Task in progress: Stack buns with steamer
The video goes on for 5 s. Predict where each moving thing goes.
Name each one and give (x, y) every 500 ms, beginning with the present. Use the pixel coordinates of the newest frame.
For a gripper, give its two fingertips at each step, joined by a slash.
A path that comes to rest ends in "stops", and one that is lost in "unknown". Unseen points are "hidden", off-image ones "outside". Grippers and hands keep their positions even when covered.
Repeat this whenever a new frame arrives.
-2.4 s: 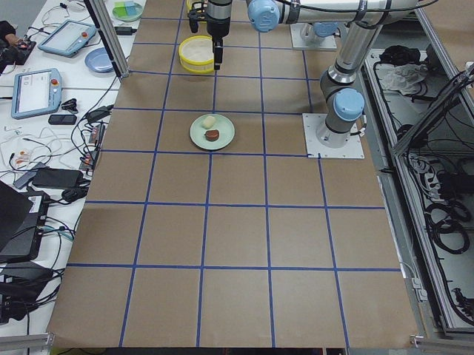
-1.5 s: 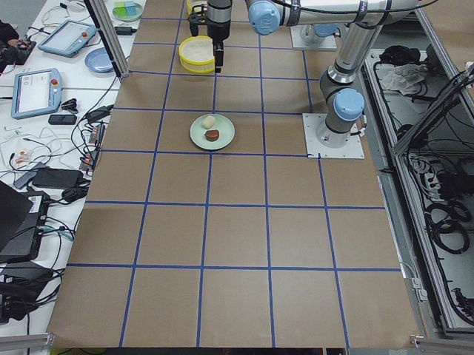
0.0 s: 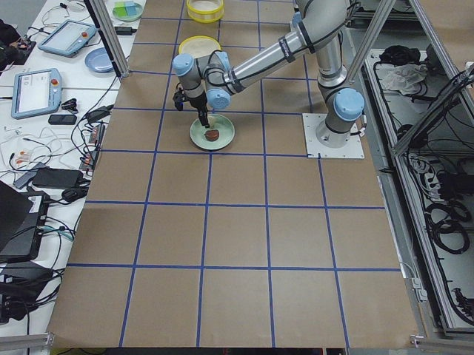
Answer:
white bun: (209, 122) (208, 120) (208, 119) (205, 107) (200, 83) (195, 60) (193, 47) (195, 49) (193, 55) stops
robot's left gripper: (208, 128)/(207, 114) (211, 132)/(208, 119) (209, 125)/(208, 123) (202, 118)/(202, 117) (194, 88)/(193, 87) (194, 57)/(193, 56) (201, 50)/(200, 48) (204, 53)/(199, 44) (203, 52)/(196, 36) (201, 51)/(195, 35) (192, 66)/(189, 50)

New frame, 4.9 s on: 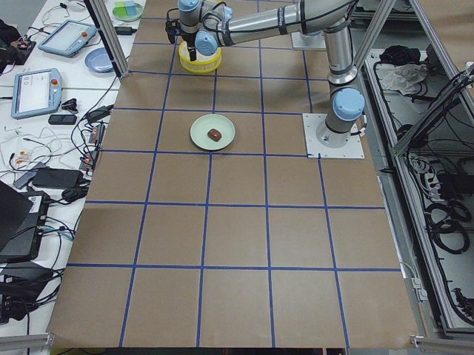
brown bun: (214, 135) (214, 135) (214, 135) (214, 135) (213, 134) (213, 134) (210, 125) (202, 103) (194, 81) (190, 59) (194, 41)
yellow steamer tier: (205, 9) (200, 22) (197, 34) (199, 40) stops
robot's left gripper: (193, 62)/(189, 45) (194, 90)/(196, 75) (206, 121)/(213, 105) (214, 136)/(224, 120) (218, 138)/(227, 122) (211, 138)/(220, 124) (209, 136)/(213, 130) (200, 117)/(201, 115) (191, 90)/(192, 88) (189, 60)/(189, 58) (194, 41)/(194, 39)
robot's right gripper: outside (202, 13)/(202, 12) (201, 24)/(201, 23) (203, 29)/(203, 28) (204, 31)/(204, 30) stops

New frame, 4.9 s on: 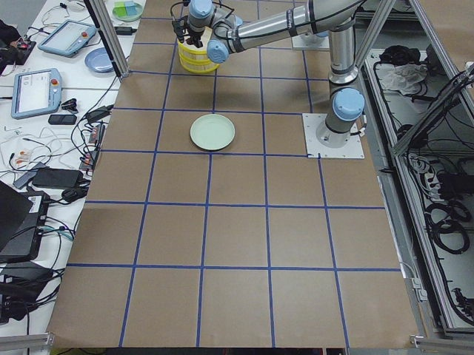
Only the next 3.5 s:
brown bun: (193, 41) (197, 38) (202, 46) stops
robot's left gripper: (193, 43)/(193, 41) (199, 39)/(198, 37) (203, 43)/(197, 30) (203, 42)/(195, 24) (196, 48)/(190, 30) (201, 64)/(200, 47) (217, 71)/(219, 57) (219, 65)/(220, 51)
robot's right gripper: (203, 34)/(204, 32) (200, 33)/(201, 27) (196, 23)/(199, 13) outside outside outside outside outside

